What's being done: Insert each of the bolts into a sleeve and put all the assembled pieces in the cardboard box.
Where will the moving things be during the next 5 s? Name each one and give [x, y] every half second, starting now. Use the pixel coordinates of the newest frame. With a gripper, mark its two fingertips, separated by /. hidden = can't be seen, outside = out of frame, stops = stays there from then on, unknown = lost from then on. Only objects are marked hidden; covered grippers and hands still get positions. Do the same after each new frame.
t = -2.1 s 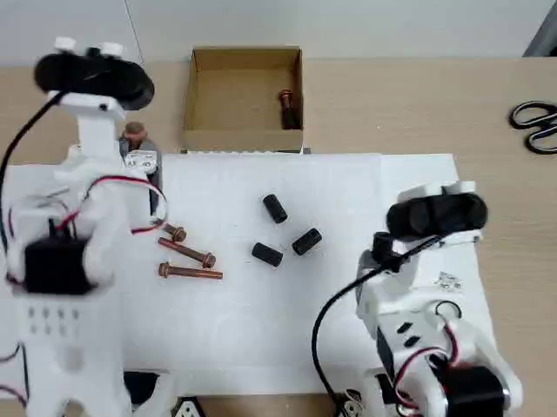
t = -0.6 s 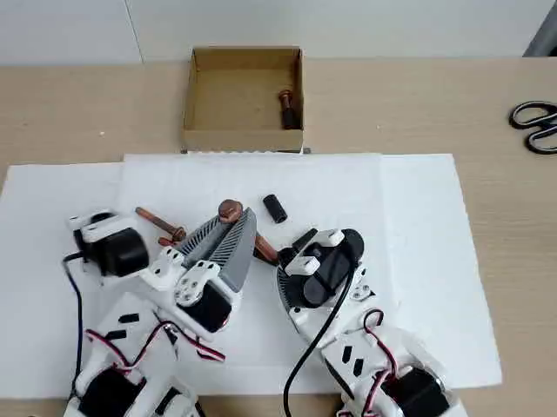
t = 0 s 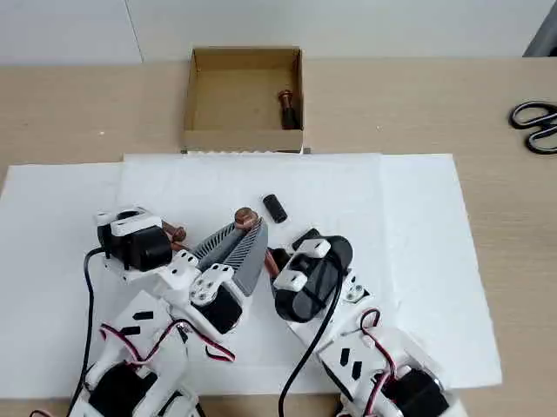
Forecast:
copper bolt: [260, 244] [260, 240] [261, 242] [262, 245] [262, 248] [263, 251] [269, 260] [279, 265] [297, 263] [317, 247] [326, 235]
black sleeve: [280, 262] [279, 263] [279, 264] [278, 264] [277, 264] [276, 263] [276, 265] [280, 265] [295, 260] [316, 245] [326, 234]
left gripper: [238, 222]/[262, 218] [237, 216]/[262, 211] [238, 215]/[264, 212] [238, 220]/[264, 217] [238, 225]/[264, 222] [238, 230]/[264, 227] [244, 241]/[275, 242] [236, 240]/[270, 246] [202, 232]/[227, 238] [164, 226]/[177, 227] [166, 228]/[177, 230]
right gripper: [272, 270]/[291, 259] [272, 271]/[290, 260] [272, 272]/[290, 261] [271, 272]/[288, 260] [270, 272]/[287, 260] [269, 272]/[285, 260] [268, 273]/[286, 261] [272, 272]/[290, 261] [286, 266]/[304, 255] [307, 251]/[325, 241] [316, 225]/[334, 216]

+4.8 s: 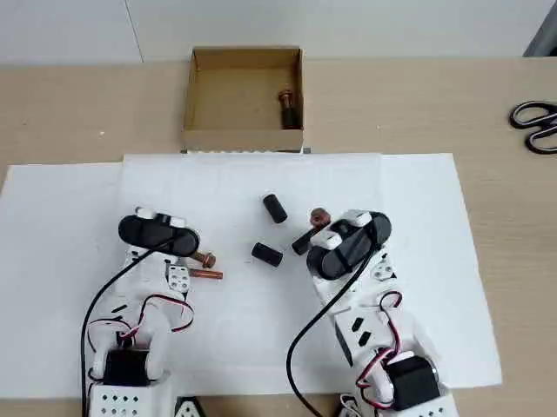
copper bolt: [326, 235] hidden [287, 102] hidden hidden hidden hidden hidden [276, 109] stops
black sleeve: [326, 234] hidden [290, 103] [273, 100] [253, 95] hidden hidden hidden [276, 112] stops
left gripper: [165, 228]/[177, 229] [166, 229]/[177, 231] [166, 229]/[178, 231] [166, 229]/[178, 231] [166, 229]/[178, 231] [166, 229]/[178, 231] [166, 229]/[178, 231] [163, 228]/[174, 230] [139, 225]/[150, 225] [128, 223]/[140, 223] [127, 223]/[138, 223]
right gripper: [317, 240]/[335, 230] [315, 203]/[333, 195] [288, 127]/[305, 120] [266, 105]/[282, 99] [247, 100]/[262, 94] [250, 102]/[269, 95] [256, 113]/[279, 106] [259, 131]/[282, 125] [267, 181]/[291, 173] [268, 224]/[286, 207] [263, 248]/[279, 228]

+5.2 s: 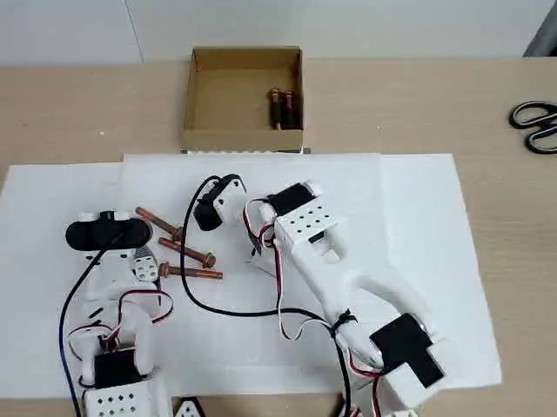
left gripper: [127, 223]/[138, 223] [127, 223]/[138, 223] [127, 223]/[138, 223] [127, 223]/[138, 223] [127, 223]/[138, 223] [123, 221]/[134, 220] [100, 198]/[113, 198] [102, 183]/[117, 183] [118, 191]/[138, 192] [125, 221]/[148, 212] [135, 250]/[154, 228]
right gripper: [260, 256]/[276, 235] [259, 263]/[273, 241] [262, 263]/[272, 245] [257, 245]/[265, 231] [261, 218]/[272, 204] [292, 189]/[305, 181] [368, 179]/[383, 185] [407, 195]/[420, 205] [423, 208]/[436, 218] [427, 209]/[441, 220] [441, 216]/[454, 228]

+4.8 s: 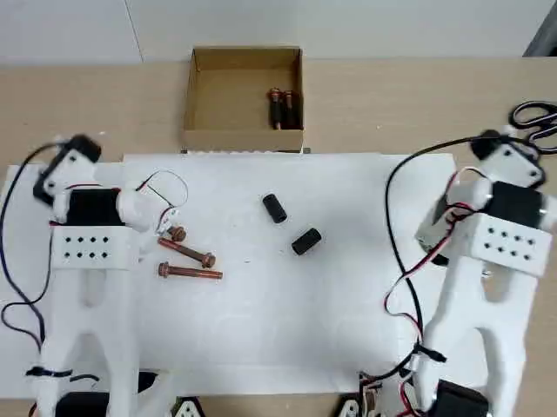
copper bolt: [190, 272] [190, 272] [190, 272] [190, 272] [190, 273] [190, 273] [189, 275] [186, 271] [180, 252] [164, 208] [152, 166]
left gripper: [127, 239]/[149, 218] [147, 266]/[162, 243] [160, 277]/[170, 255] [159, 280]/[168, 258] [164, 280]/[171, 260] [169, 279]/[175, 261] [172, 279]/[176, 265] [170, 270]/[174, 260] [162, 244]/[171, 236] [149, 198]/[162, 192] [136, 160]/[159, 155]
right gripper: [432, 212]/[445, 223] [456, 223]/[468, 235] [460, 225]/[473, 237] [461, 225]/[473, 237] [460, 225]/[473, 237] [461, 225]/[473, 237] [469, 230]/[481, 242] [475, 233]/[488, 245] [467, 226]/[482, 238] [453, 222]/[472, 231] [439, 245]/[462, 251]

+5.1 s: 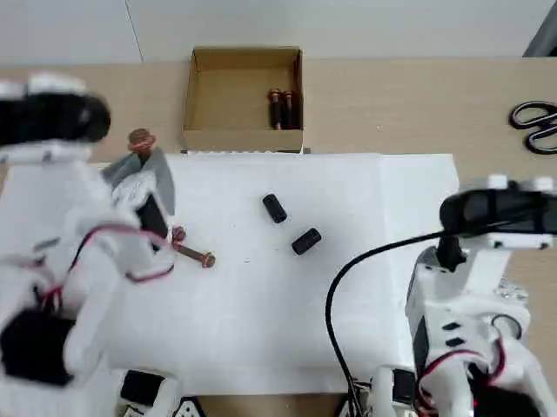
copper bolt: [150, 158] [156, 209] [194, 215] [219, 221] [239, 229] [259, 237] [258, 237] [260, 239] [267, 245] [274, 252] [282, 259]
black sleeve: [449, 250] [400, 263] [317, 257] [292, 260] [284, 265] [276, 270] [275, 269] [277, 264] [282, 259] stops
left gripper: [133, 153]/[158, 148] [139, 200]/[162, 195] [167, 207]/[192, 197] [190, 211]/[216, 201] [211, 217]/[237, 209] [232, 222]/[259, 216] [232, 221]/[259, 216] [236, 223]/[262, 219] [245, 229]/[271, 226] [254, 234]/[281, 235] [262, 238]/[292, 246]
right gripper: [436, 250]/[460, 255] [387, 270]/[411, 268] [307, 267]/[327, 257] [284, 269]/[303, 257] [276, 274]/[294, 262] [269, 279]/[286, 267] [268, 277]/[285, 265] [270, 273]/[287, 261] [274, 268]/[292, 256] stops

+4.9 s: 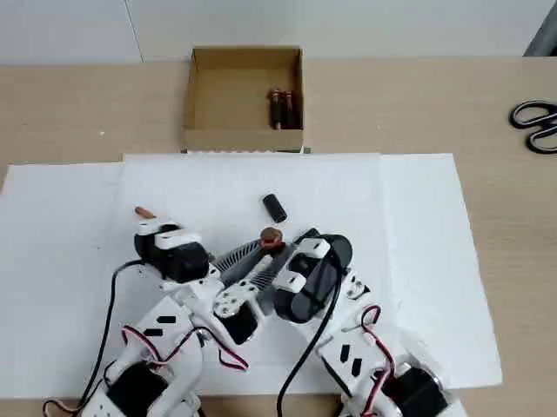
copper bolt: [282, 259] [285, 262] [297, 258] [321, 237] [337, 182] [310, 89] [276, 65] [260, 80] hidden hidden hidden
black sleeve: [284, 259] [286, 261] [296, 256] [319, 237] [337, 183] [309, 87] [275, 63] [260, 79] hidden hidden hidden
left gripper: [264, 239]/[291, 246] [254, 231]/[298, 245] [207, 216]/[235, 224] [166, 212]/[177, 213] [160, 220]/[171, 221] [164, 222]/[176, 223] [164, 222]/[176, 223] [165, 223]/[176, 223] [165, 223]/[176, 224] stops
right gripper: [275, 266]/[293, 254] [277, 267]/[295, 255] [287, 262]/[306, 251] [309, 242]/[329, 233] [326, 188]/[347, 183] [299, 96]/[319, 91] [266, 72]/[284, 66] [254, 88]/[272, 82] [261, 89]/[283, 83] [266, 92]/[291, 87] [254, 120]/[277, 113]

